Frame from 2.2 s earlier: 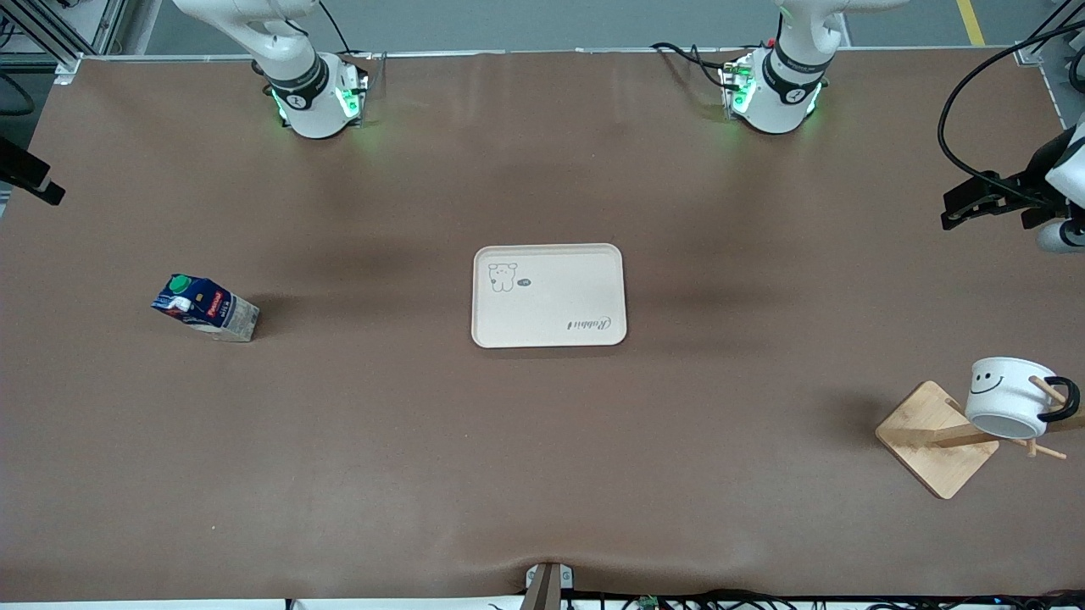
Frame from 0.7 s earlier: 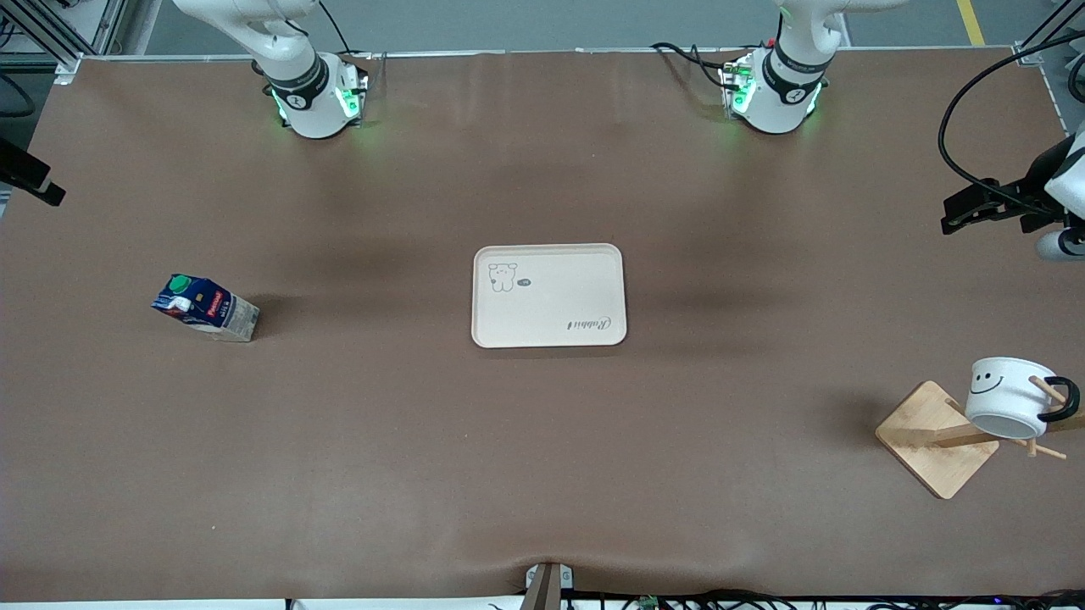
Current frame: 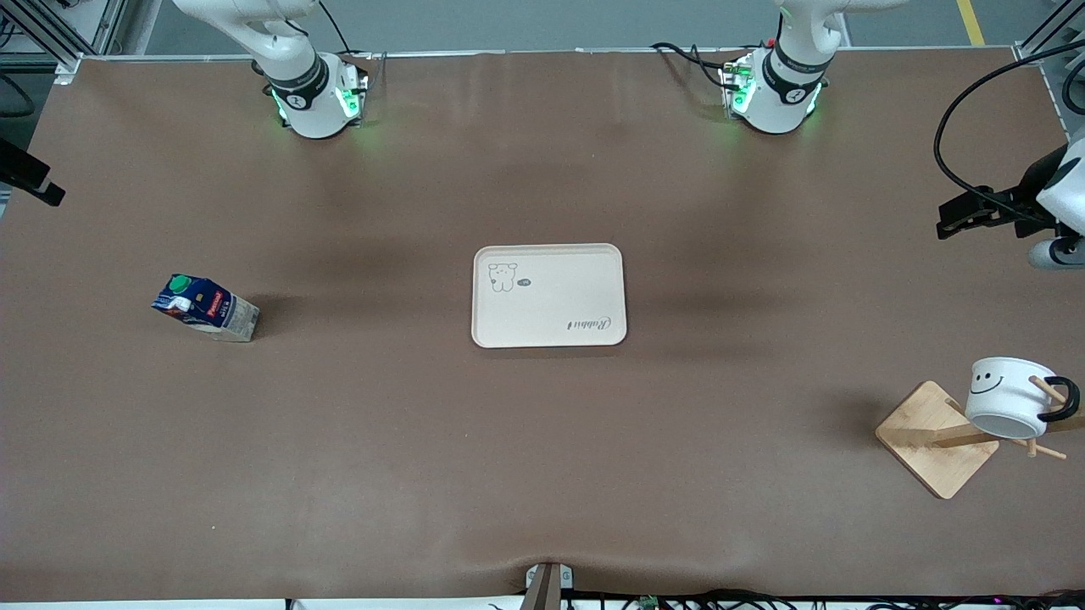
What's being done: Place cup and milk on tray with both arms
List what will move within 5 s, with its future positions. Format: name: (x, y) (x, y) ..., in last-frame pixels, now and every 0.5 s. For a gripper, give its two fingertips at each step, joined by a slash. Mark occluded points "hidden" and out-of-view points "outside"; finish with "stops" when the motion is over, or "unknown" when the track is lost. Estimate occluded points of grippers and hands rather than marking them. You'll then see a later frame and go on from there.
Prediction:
robot's left gripper: (942, 232)/(1013, 231) (945, 235)/(1015, 230) (959, 258)/(1028, 248) (1004, 278)/(1077, 268) (1032, 306)/outside (1016, 334)/(1060, 317) (991, 353)/(1024, 338) (982, 369)/(1016, 356) (971, 378)/(1004, 369) (971, 381)/(1003, 374) (985, 385)/(1017, 379)

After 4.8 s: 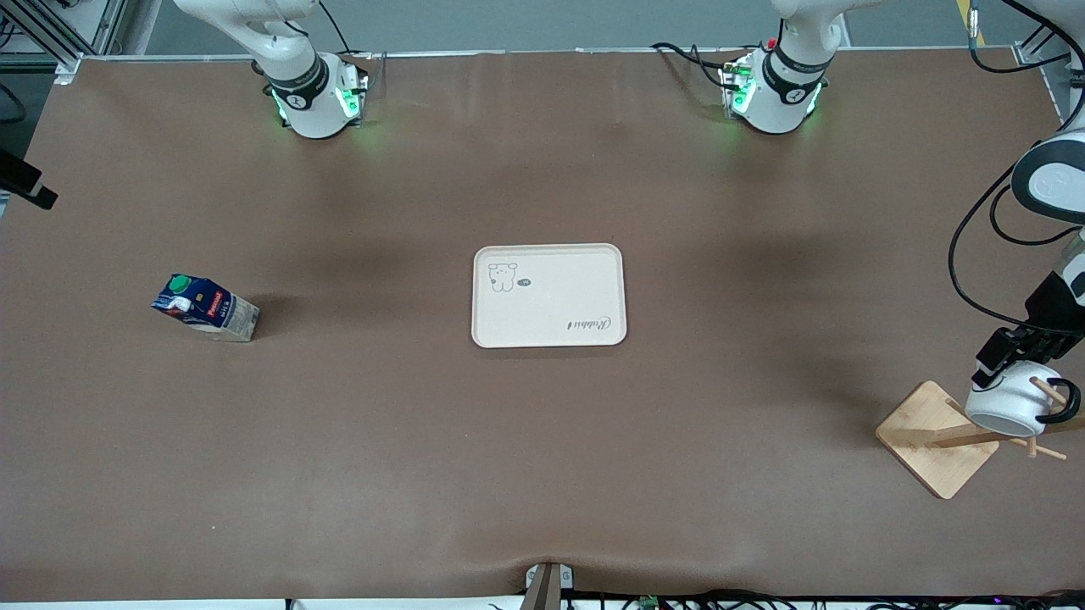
white smiley mug: (1015, 398) (1015, 399) (1017, 400) (1019, 398) (1017, 396) (1000, 383) (971, 371) (937, 359) (875, 344) (809, 339) (739, 331)
robot's left gripper: (982, 384)/(1015, 377) (988, 386)/(1012, 381) (993, 389)/(1009, 386) (994, 391)/(997, 390) (992, 390)/(996, 390) (977, 379)/(981, 378) (942, 366)/(945, 366) (915, 357)/(918, 356) (852, 345)/(856, 343) (787, 343)/(790, 341) (724, 341)/(727, 338)
robot's right gripper: outside/(50, 202) outside/(50, 203) outside/(50, 203) outside/(51, 203) outside/(65, 202) (9, 192)/(79, 201) (5, 183)/(75, 192) outside/(66, 189) outside/(58, 185) (48, 203)/(116, 209) (32, 188)/(105, 198)

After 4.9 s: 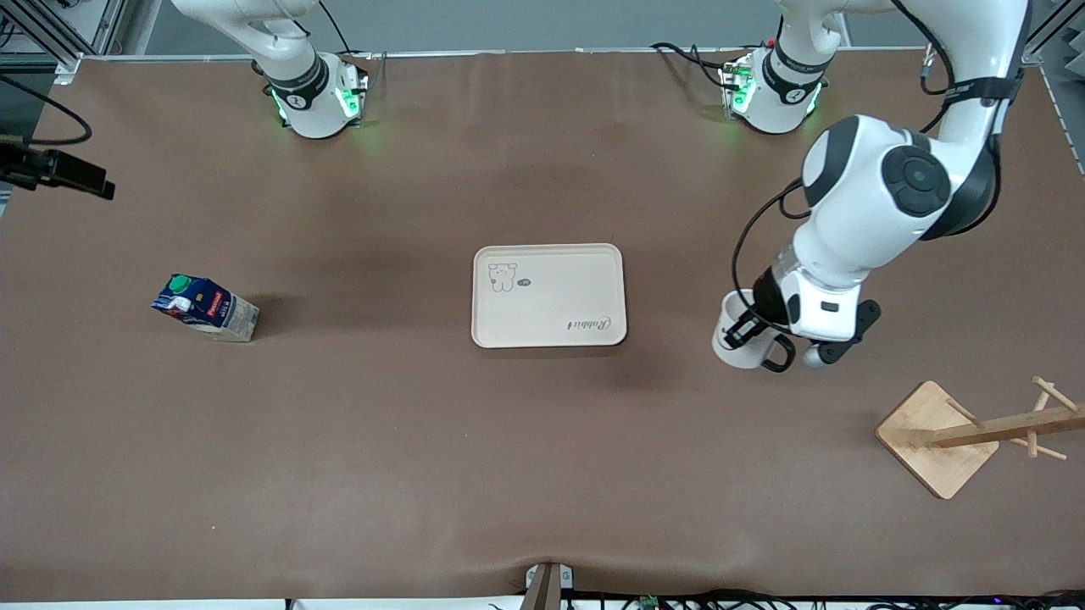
white smiley mug: (748, 332) (666, 324) (631, 307) (620, 299) (609, 292) (599, 285) stops
blue milk carton: (207, 308) (207, 308) (207, 308) (207, 308) (207, 308) (207, 308) (207, 308) (210, 308) (269, 299) (339, 287) (420, 279)
robot's left gripper: (731, 340)/(734, 338) (655, 338)/(657, 335) (616, 332)/(618, 329) (582, 309)/(584, 306) (578, 295)/(581, 293) (576, 299)/(585, 290) (569, 319)/(602, 288) (695, 337)/(739, 306) (878, 335)/(931, 313) (972, 296)/(1036, 281) (972, 271)/(1041, 257)
robot's right gripper: (39, 183)/(110, 192) (14, 219)/(93, 229) (56, 236)/(132, 242) (82, 237)/(157, 240) (87, 239)/(160, 242) (106, 294)/(172, 299) (110, 301)/(163, 309) (145, 297)/(194, 304) (174, 290)/(206, 294) (235, 276)/(271, 272) (412, 249)/(444, 248)

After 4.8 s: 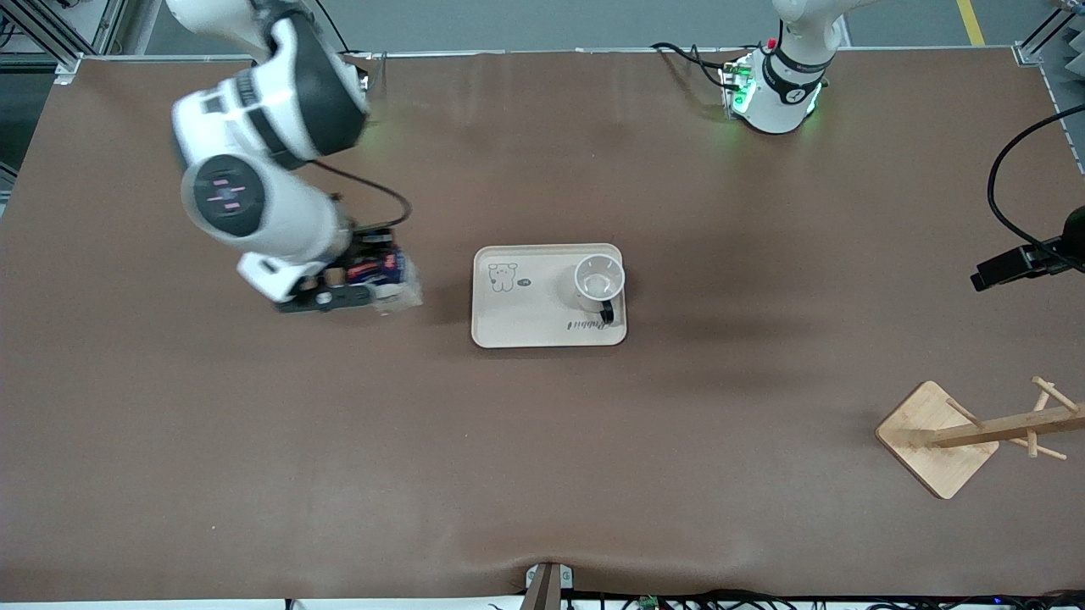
blue milk carton: (381, 280) (477, 278) (497, 278) (504, 278) stops
robot's left gripper: (977, 282)/(1044, 267) (972, 260)/(1043, 247) (967, 230)/(1040, 217) (938, 214)/(1015, 205) (950, 201)/(1023, 195) (936, 193)/(1008, 187) (928, 192)/(1001, 187) stops
robot's right gripper: (350, 255)/(383, 252) (461, 260)/(491, 261) (479, 267)/(507, 269) (482, 264)/(519, 267) (453, 276)/(508, 282) (404, 306)/(462, 315) (294, 325)/(352, 345) (210, 339)/(262, 367) (128, 333)/(177, 366) (32, 315)/(101, 335) (34, 276)/(102, 287)

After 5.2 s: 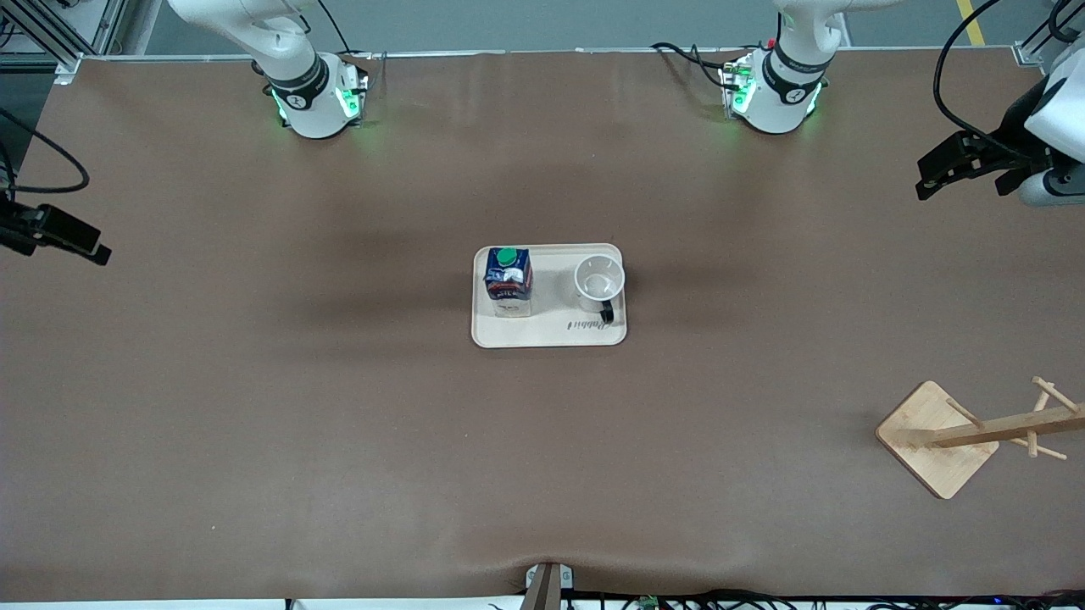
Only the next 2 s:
robot's right gripper: (35, 249)/(104, 258) (28, 234)/(99, 243) (19, 224)/(90, 232) (28, 224)/(99, 231) (28, 224)/(99, 232)

